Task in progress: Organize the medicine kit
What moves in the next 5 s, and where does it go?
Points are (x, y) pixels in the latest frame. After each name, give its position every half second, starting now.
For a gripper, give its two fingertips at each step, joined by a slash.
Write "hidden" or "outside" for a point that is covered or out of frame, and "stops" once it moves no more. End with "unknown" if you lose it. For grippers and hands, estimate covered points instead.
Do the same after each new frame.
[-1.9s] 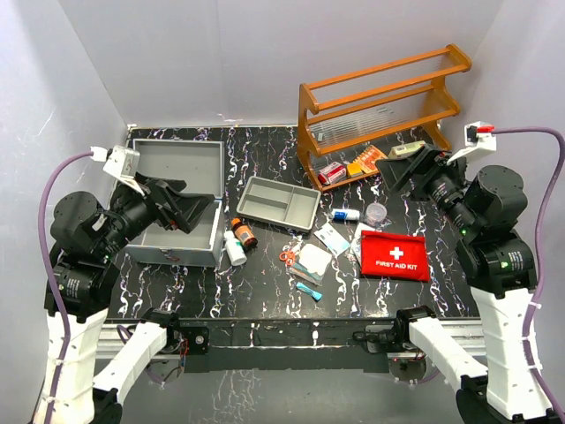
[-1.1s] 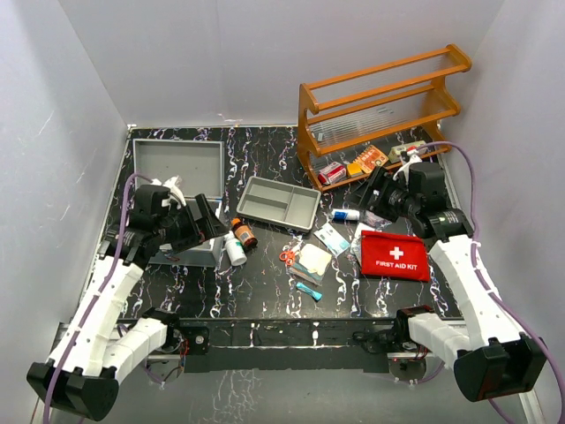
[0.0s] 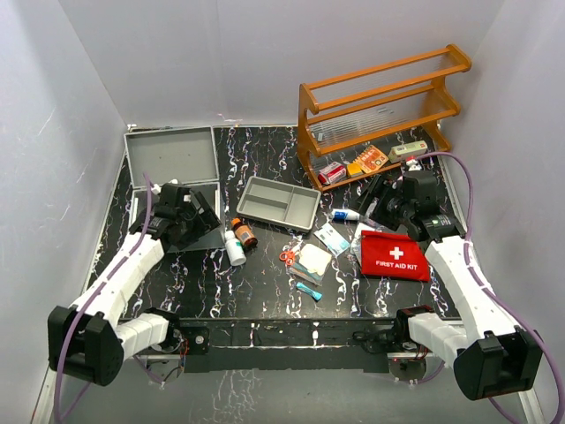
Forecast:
grey metal case: (174, 189) (170, 177) stops
robot's left gripper: (195, 237)/(218, 222) (200, 222)/(224, 211) (200, 219)/(226, 209) (207, 222)/(233, 212) (215, 218)/(239, 210) (215, 218)/(240, 211) (215, 219)/(240, 211) (216, 219)/(240, 211) (225, 220)/(247, 213) (235, 222)/(255, 216) (236, 223)/(256, 217)
robot's right gripper: (351, 205)/(370, 215) (386, 226)/(404, 239) (395, 232)/(409, 246) (393, 246)/(405, 258) (392, 244)/(405, 258) (394, 235)/(407, 249) (395, 231)/(405, 245) (400, 236)/(404, 240) (402, 226)/(403, 228) (394, 227)/(403, 237) (397, 229)/(402, 236)

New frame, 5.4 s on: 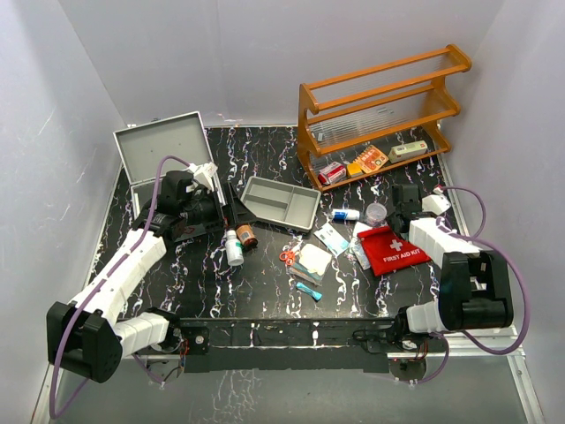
red first aid pouch: (393, 248) (394, 249) (389, 239) (345, 241) (307, 240) (294, 234) (287, 232) (282, 233) (282, 234) (281, 235) (278, 237)
robot's left gripper: (236, 223)/(256, 217) (236, 224)/(257, 217) (252, 225)/(271, 220) (285, 241)/(304, 239) (288, 237)/(305, 235) (282, 240)/(291, 239) (283, 240)/(284, 240) (278, 242)/(279, 242) (277, 243)/(278, 243) (272, 242)/(284, 243) (269, 234)/(276, 233)
robot's right gripper: (396, 222)/(400, 228) (393, 227)/(395, 229) (393, 212)/(395, 214) (344, 220)/(346, 222) (297, 220)/(298, 221) (286, 214)/(287, 216) (284, 214)/(290, 218) (293, 211)/(305, 216) (283, 225)/(295, 226) (285, 228)/(287, 229) (281, 231)/(283, 231)

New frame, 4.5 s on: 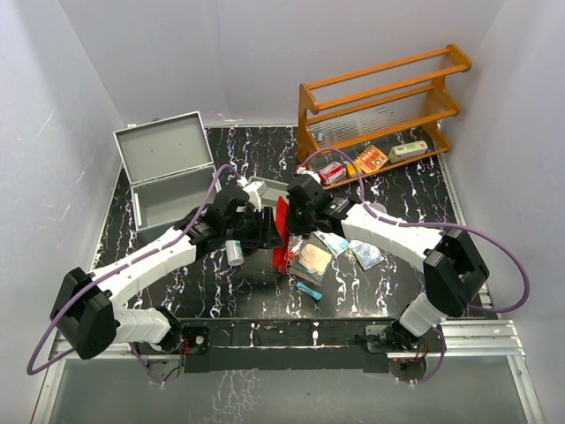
red first aid pouch: (282, 235) (278, 237) (275, 236) (271, 233) (267, 235) (264, 238) (259, 236) (257, 238) stops
bag of cream gloves: (311, 263) (311, 263) (311, 263) (311, 263) (311, 263) (311, 263) (311, 263) (311, 263) (313, 262) (317, 263) (323, 265)
robot's left gripper: (273, 242)/(284, 243) (269, 234)/(276, 234) (271, 232)/(272, 232) (256, 220)/(258, 220) (251, 224)/(252, 224) (250, 229)/(252, 229) (248, 227)/(250, 227) (248, 231)/(249, 231) (251, 232)/(253, 232) (253, 232)/(255, 232) (250, 235)/(252, 235)
robot's right gripper: (285, 228)/(288, 228) (281, 231)/(284, 231) (282, 231)/(285, 232) (290, 227)/(294, 227) (290, 234)/(292, 234) (272, 228)/(287, 228) (305, 252)/(324, 250) (315, 252)/(333, 247) (319, 255)/(323, 254) (336, 259)/(347, 260) (313, 260)/(331, 257)

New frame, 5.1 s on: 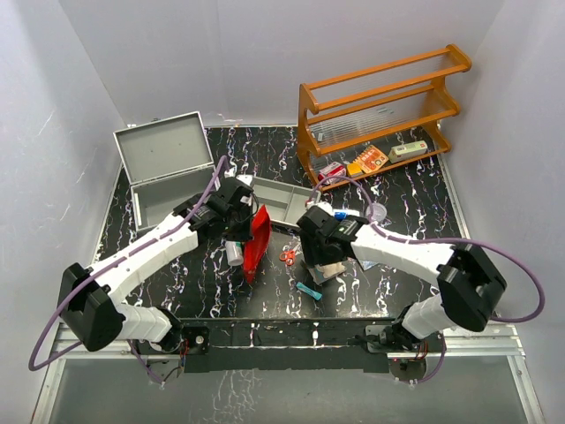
red first aid pouch: (256, 242) (255, 243) (255, 244) (259, 241) (263, 241) (264, 242) stops
bag of cream gloves: (324, 265) (325, 267) (323, 266) (307, 230) (279, 221) (273, 228) (271, 237) (270, 244) (269, 247) hidden (268, 244)
robot's left gripper: (249, 236)/(250, 236) (246, 236)/(248, 236) (247, 237)/(248, 237) (252, 234)/(254, 234) (258, 234)/(259, 234) (259, 234)/(261, 234) stops
robot's right gripper: (310, 264)/(329, 260) (309, 272)/(324, 267) (314, 268)/(317, 267) (301, 237)/(304, 237) (276, 219)/(278, 219) (269, 226)/(271, 226) (267, 234)/(278, 236) (273, 233)/(277, 233) (268, 239)/(274, 240) stops

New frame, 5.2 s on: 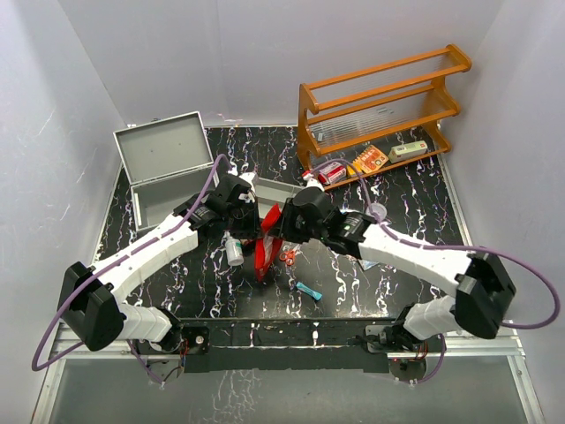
red first aid pouch: (268, 241) (267, 241) (266, 242) (267, 241) (268, 241) (268, 242) (271, 245) (275, 246) (277, 245) stops
silvery blue wipe packet: (365, 254) (365, 254) (365, 254) (359, 252) (354, 251) (354, 251) (350, 249) (338, 239) (314, 224) (290, 216) (284, 216)
clear bag of white supplies: hidden hidden (363, 238) (358, 237) (355, 236) (354, 236) (351, 237) (346, 240) (343, 244) stops
robot's left gripper: (262, 234)/(263, 234) (260, 235)/(262, 235) (258, 236)/(260, 236) (261, 236)/(263, 236) (265, 236)/(266, 236) (265, 237)/(267, 237) (268, 240)/(269, 240) (270, 239)/(271, 239) (272, 236)/(274, 236) (275, 234)/(276, 234) (275, 232)/(277, 232)
robot's right gripper: (269, 232)/(274, 233) (312, 225)/(327, 228) (365, 241)/(386, 251) (357, 249)/(368, 254) (356, 243)/(368, 247) (356, 248)/(370, 252) (356, 250)/(359, 251) (349, 240)/(351, 241) (327, 220)/(329, 220) (297, 215)/(298, 216) (292, 220)/(293, 221)

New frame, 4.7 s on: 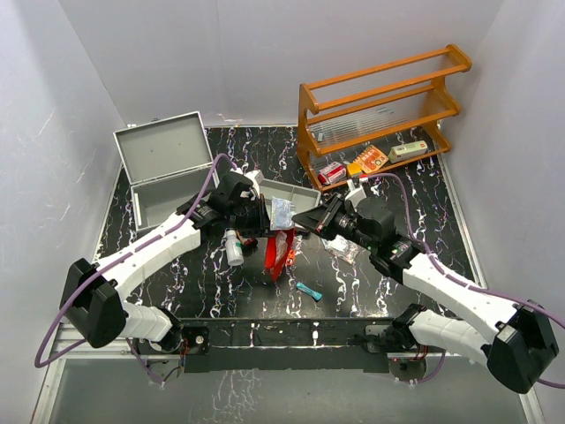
red first aid pouch: (279, 245) (281, 242) (282, 239) (279, 240) (277, 242) (276, 243) (276, 243) (275, 243) (275, 243) (268, 244) (266, 244)
bag of cream gloves: (280, 246) hidden hidden hidden hidden hidden hidden hidden (274, 247) (267, 247) (266, 247)
silvery blue wipe packet: (282, 214) (285, 219) (287, 223) (283, 231) (279, 239) (278, 242) (278, 243) (277, 244) (278, 243) (273, 240) (273, 239)
robot's left gripper: (275, 233)/(276, 233) (277, 232)/(278, 231) (276, 232)/(278, 231) (273, 232)/(274, 232) (271, 234)/(273, 234) (271, 236)/(272, 236) (271, 237)/(273, 237) (271, 236)/(273, 237) (270, 236)/(271, 236) (262, 237)/(264, 238) (260, 238)/(262, 238)
robot's right gripper: (293, 216)/(294, 217) (290, 223)/(291, 224) (289, 228)/(294, 233) (295, 234)/(302, 237) (281, 236)/(289, 238) (280, 234)/(285, 235) (279, 233)/(283, 234) (279, 236)/(282, 236) (279, 225)/(291, 225) (324, 214)/(342, 220) (356, 234)/(374, 241)

